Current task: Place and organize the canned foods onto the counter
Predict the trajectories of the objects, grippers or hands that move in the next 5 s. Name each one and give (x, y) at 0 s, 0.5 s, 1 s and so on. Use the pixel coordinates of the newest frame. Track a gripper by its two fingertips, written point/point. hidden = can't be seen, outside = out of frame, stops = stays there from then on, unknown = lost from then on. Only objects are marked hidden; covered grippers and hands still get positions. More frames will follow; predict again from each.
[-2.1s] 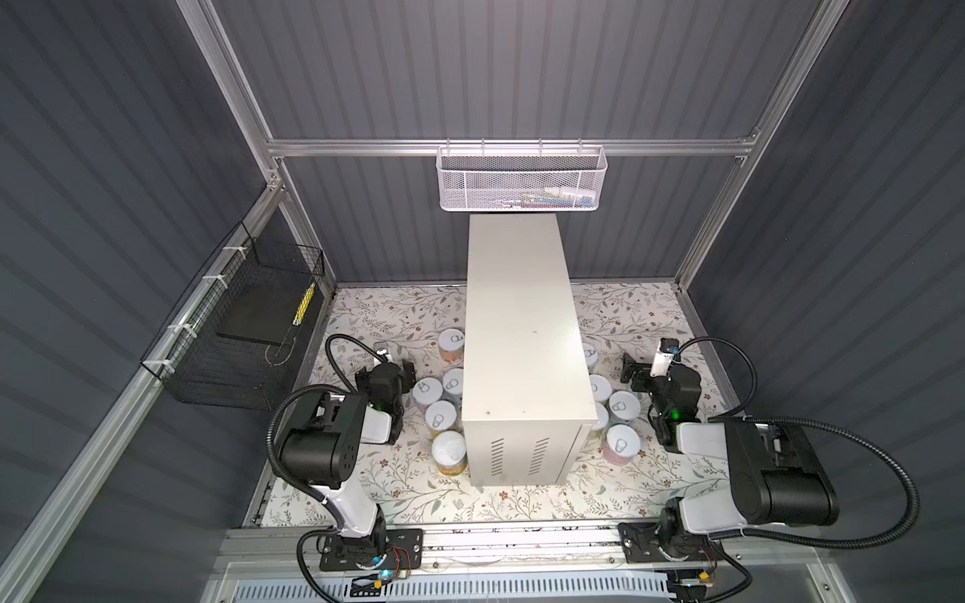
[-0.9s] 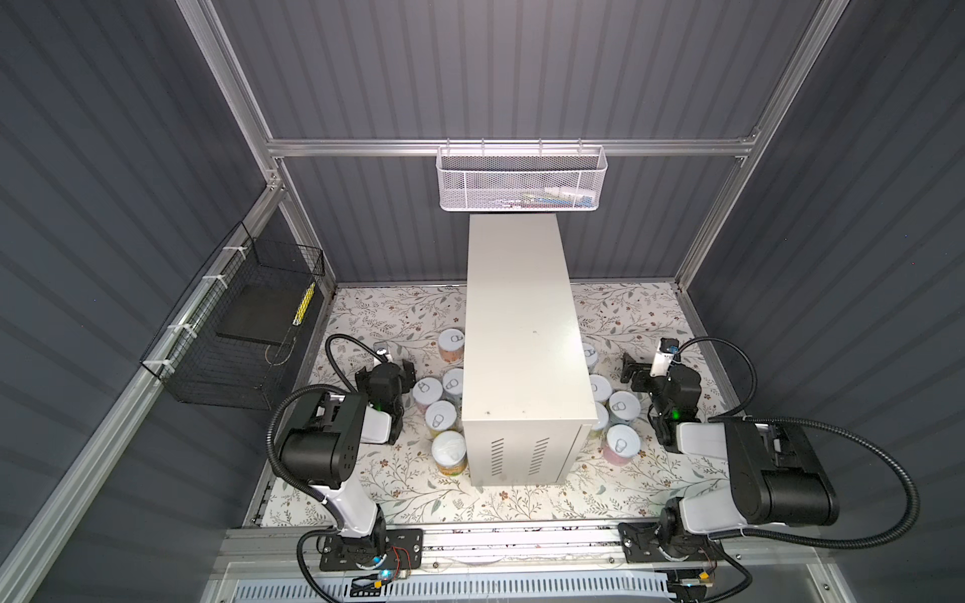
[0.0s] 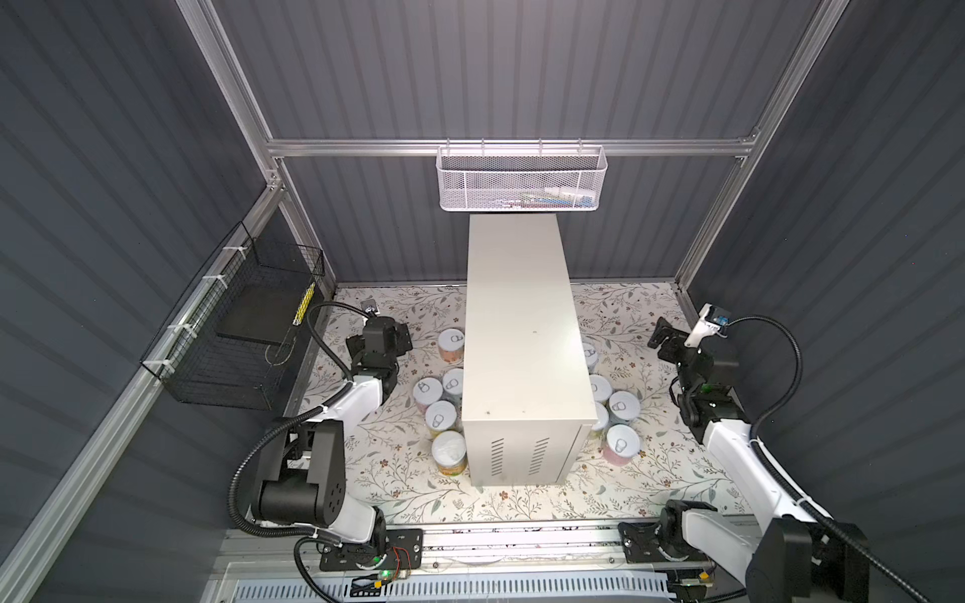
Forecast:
robot's left gripper: (360, 337)/(397, 327) (382, 371)/(422, 361) (392, 420)/(431, 407) (393, 454)/(430, 436) (412, 451)/(450, 437) (427, 451)/(466, 444) (427, 453)/(466, 447) (411, 454)/(450, 442) (414, 457)/(451, 446) (415, 452)/(444, 443) (417, 441)/(448, 437)
robot's right gripper: (663, 318)/(703, 331) (639, 361)/(676, 377) (629, 376)/(666, 392) (623, 379)/(659, 394) (619, 378)/(654, 393) (618, 378)/(654, 392) (617, 378)/(653, 392) (612, 377)/(647, 391) stops

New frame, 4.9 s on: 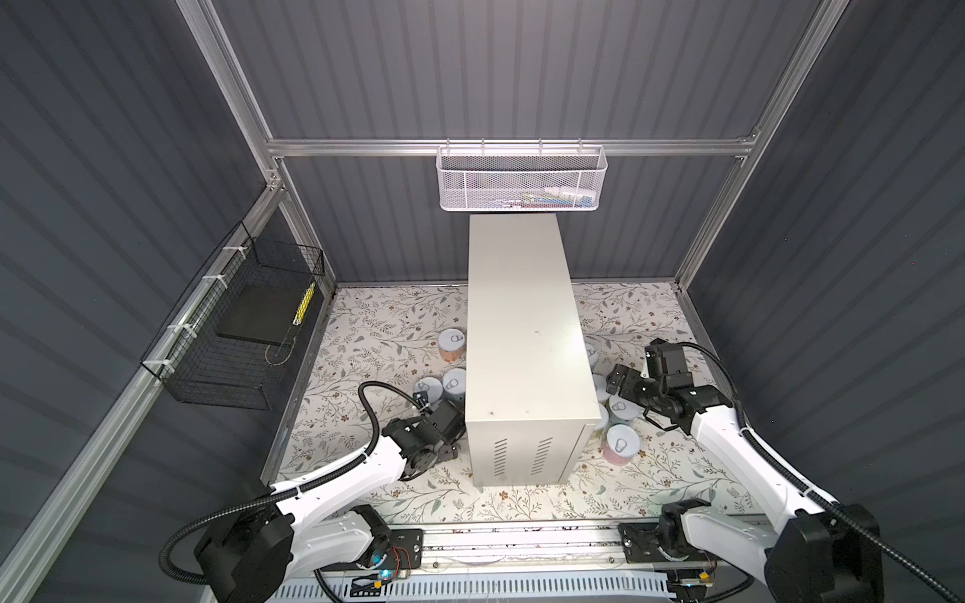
orange-yellow can with white lid: hidden hidden hidden (400, 310) (418, 278) (426, 264) (454, 257) (490, 269) (501, 275) stops
robot's left gripper: (416, 447)/(447, 441) (424, 405)/(457, 403) (383, 368)/(419, 365) (376, 294)/(413, 293) (403, 270)/(438, 271) (410, 265)/(444, 266) (437, 253)/(469, 253) (480, 270)/(512, 281) (485, 272)/(517, 285) (482, 254)/(524, 270) (434, 228)/(484, 244)
robot's right gripper: (609, 375)/(642, 388) (606, 372)/(639, 386) (598, 372)/(631, 384) (585, 377)/(619, 387) (581, 378)/(617, 387) (576, 375)/(614, 383) (586, 369)/(624, 379) (595, 358)/(634, 368) (600, 346)/(641, 356) (604, 324)/(646, 332) (580, 288)/(617, 287)

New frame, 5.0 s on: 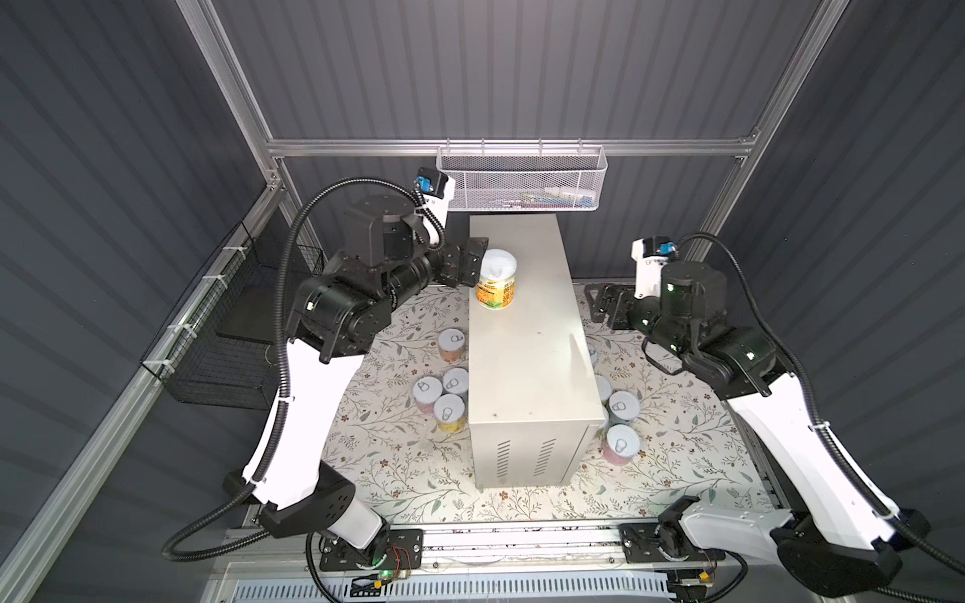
orange-yellow can with white lid: (496, 279) (496, 279) (503, 267) (511, 247) (510, 225) (503, 211) (498, 207) stops
robot's left gripper: (436, 227)/(487, 243) (466, 288)/(491, 298) (481, 277)/(500, 284) (490, 262)/(511, 269) (488, 236)/(513, 241) (477, 224)/(503, 226) (478, 220)/(505, 222) (440, 229)/(484, 235) (394, 332)/(439, 332) (407, 400)/(447, 395) (418, 394)/(456, 389)
robot's right gripper: (586, 287)/(623, 288) (567, 289)/(599, 286) (573, 290)/(607, 288) (566, 293)/(600, 290) (560, 283)/(594, 281) (559, 279)/(591, 278) (573, 285)/(606, 285) (607, 310)/(644, 314) (611, 400)/(648, 409) (608, 433)/(643, 448) (602, 434)/(635, 452)

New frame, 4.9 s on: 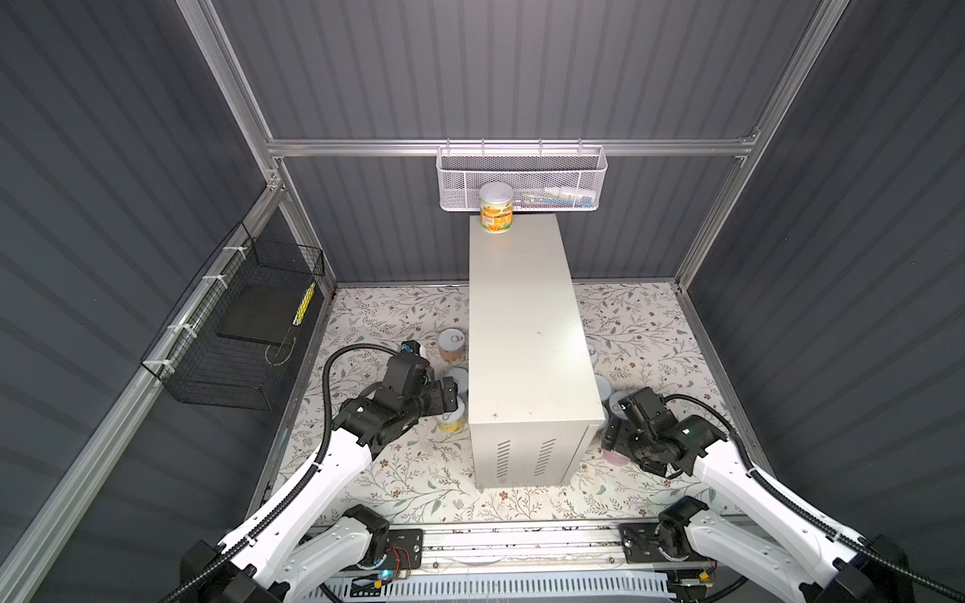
pink can with pull tab: (620, 445) (620, 445) hidden hidden hidden (650, 374) (630, 309) (580, 288) (558, 293) (550, 297) (550, 297)
robot's left gripper: (417, 392)/(456, 387) (421, 394)/(458, 388) (430, 390)/(467, 384) (432, 389)/(467, 383) (431, 372)/(468, 369) (411, 331)/(451, 329) (402, 320)/(443, 319) (415, 317)/(453, 317) stops
robot's right gripper: (602, 435)/(635, 452) (600, 435)/(630, 451) (601, 431)/(630, 447) (601, 435)/(628, 450) (607, 437)/(635, 450) (627, 374)/(659, 384) (607, 312)/(641, 313) (558, 298)/(589, 293) (533, 308)/(563, 300) stops

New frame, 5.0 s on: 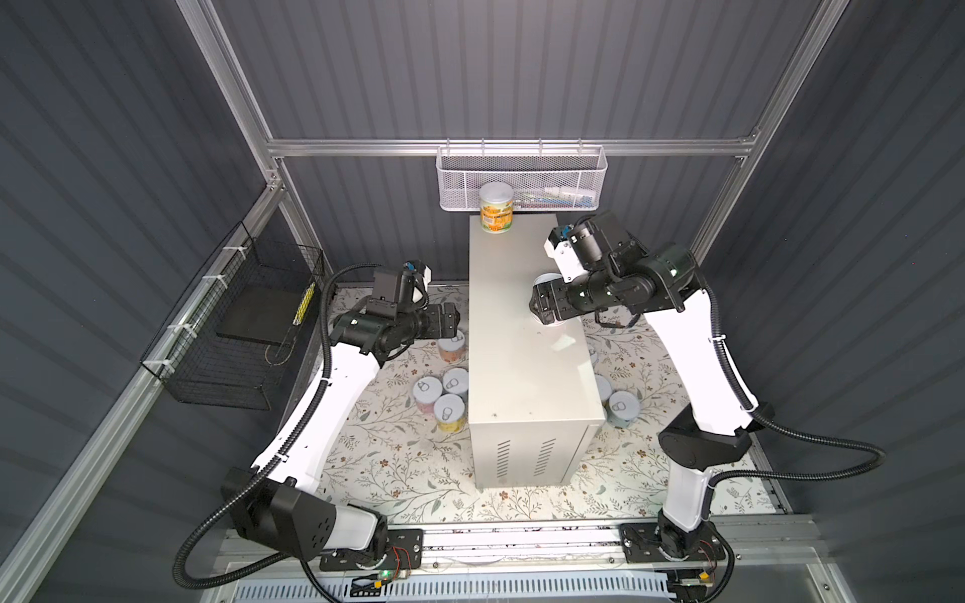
pink can with pull tab: (550, 297) (550, 297) (540, 286) (539, 264) (538, 243) (538, 224) (536, 214) stops
robot's left gripper: (421, 318)/(458, 317) (421, 320)/(458, 319) (422, 320)/(459, 319) (423, 320)/(460, 319) (424, 321)/(460, 321) (426, 323)/(462, 323) (427, 325)/(462, 325) (427, 325)/(462, 324) (427, 326)/(462, 325) (411, 353)/(449, 352) (410, 406)/(450, 401)
robot's right gripper: (529, 305)/(565, 296) (540, 313)/(573, 304) (536, 297)/(558, 292) (525, 284)/(548, 280) (534, 251)/(556, 251) (533, 233)/(553, 235) (531, 224)/(549, 226) (534, 219)/(551, 222) (533, 219)/(551, 222) (562, 244)/(593, 246) (608, 348)/(647, 355)

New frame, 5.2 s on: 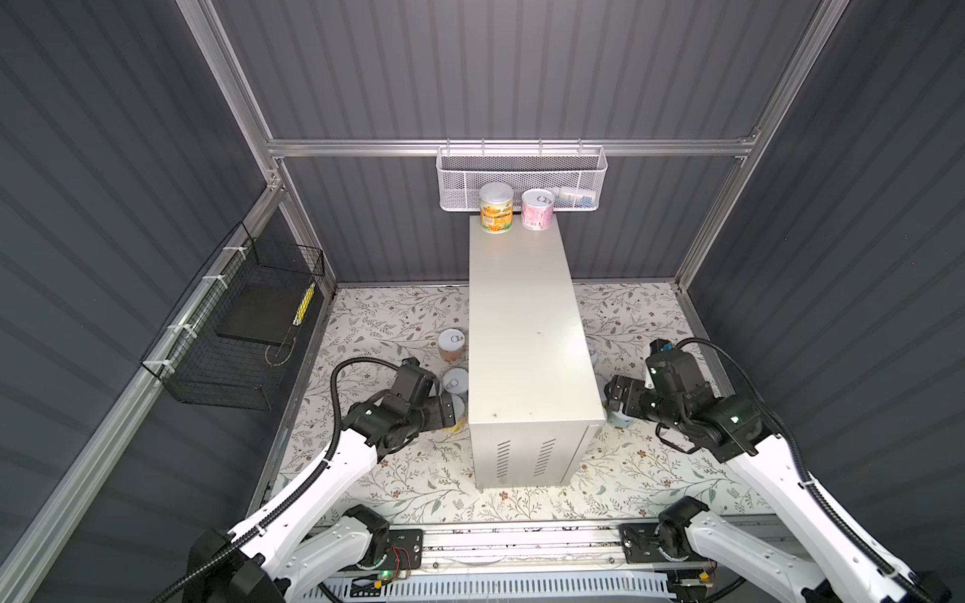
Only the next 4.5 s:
yellow can with pull tab: (449, 413) hidden hidden hidden hidden hidden hidden hidden (418, 292) (449, 284)
robot's left gripper: (413, 413)/(452, 407) (427, 414)/(466, 409) (430, 423)/(467, 418) (432, 422)/(467, 417) (436, 417)/(469, 413) (430, 418)/(459, 415) (430, 382)/(461, 379) (407, 372)/(439, 368) (397, 329)/(432, 328) (418, 279)/(455, 283)
robot's right gripper: (604, 385)/(641, 395) (596, 394)/(633, 405) (591, 388)/(627, 399) (589, 385)/(625, 395) (586, 382)/(622, 392) (585, 388)/(620, 398) (581, 409)/(615, 417) (575, 414)/(611, 420) (580, 407)/(616, 414) (600, 393)/(638, 404)

